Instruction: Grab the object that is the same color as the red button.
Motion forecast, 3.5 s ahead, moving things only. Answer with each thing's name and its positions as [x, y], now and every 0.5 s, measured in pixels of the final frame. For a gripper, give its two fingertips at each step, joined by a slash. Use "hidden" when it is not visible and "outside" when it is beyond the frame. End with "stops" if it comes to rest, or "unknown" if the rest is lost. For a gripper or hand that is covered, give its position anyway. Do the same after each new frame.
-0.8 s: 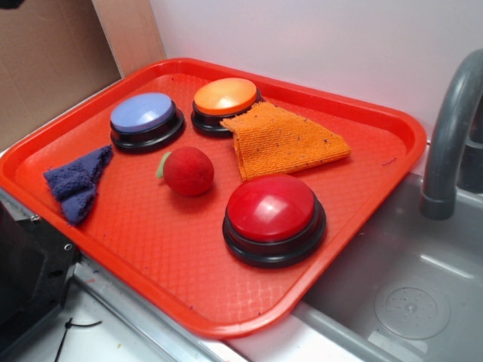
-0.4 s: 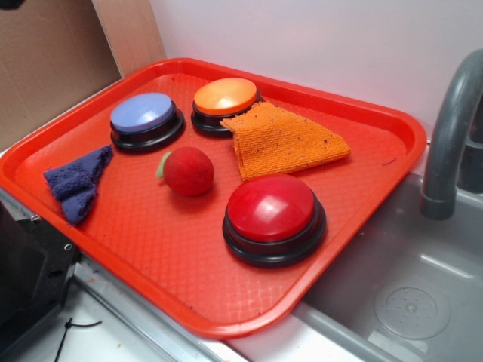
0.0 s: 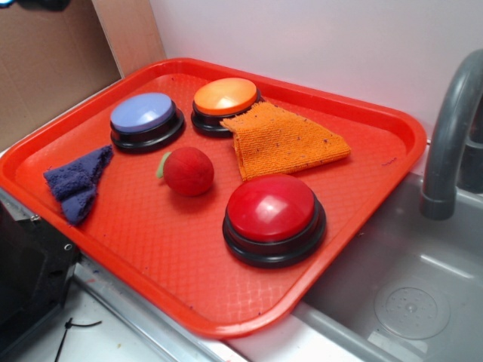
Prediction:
red plush apple: [187, 171] [187, 171] [187, 171] [187, 172] [188, 174] [183, 156] [148, 75] [126, 29]
robot's right gripper: [12, 6]/[58, 5] [78, 37]/[139, 17] [137, 94]/[200, 69] [159, 155]/[220, 131] [170, 187]/[226, 162] [176, 178]/[215, 161] [146, 90]/[181, 80] [125, 32]/[153, 25]

